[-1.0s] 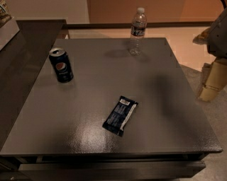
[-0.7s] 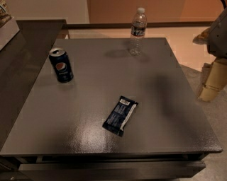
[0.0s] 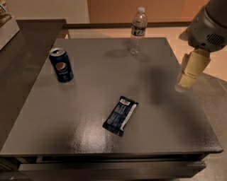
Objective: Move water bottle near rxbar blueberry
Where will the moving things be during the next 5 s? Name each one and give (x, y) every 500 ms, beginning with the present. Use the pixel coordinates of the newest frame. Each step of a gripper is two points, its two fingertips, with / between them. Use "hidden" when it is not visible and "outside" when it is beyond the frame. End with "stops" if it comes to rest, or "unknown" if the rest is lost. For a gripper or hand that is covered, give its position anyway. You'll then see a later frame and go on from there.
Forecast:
clear plastic water bottle: (138, 32) (138, 32) (138, 32) (138, 32) (138, 32) (138, 32) (138, 32) (138, 31) (137, 30) (135, 32) (136, 37)
robot gripper: (180, 90)/(180, 37) (158, 70)/(172, 29) (144, 58)/(165, 26) (133, 50)/(157, 25) (128, 44)/(149, 23) (125, 39)/(142, 22) (124, 36)/(138, 23) (128, 31)/(135, 25) (129, 29)/(135, 23) (127, 31)/(133, 24) (127, 36)/(133, 28)

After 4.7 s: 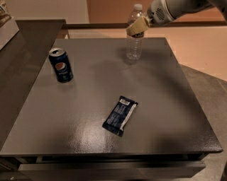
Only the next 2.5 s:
clear plastic water bottle: (135, 33) (136, 39) (133, 49) (128, 59) (124, 66) (123, 70)
robot gripper: (127, 31)/(133, 25) (128, 39)/(133, 30) (124, 49)/(129, 39) (119, 60)/(124, 49) (115, 68)/(120, 57) (113, 72)/(119, 60)

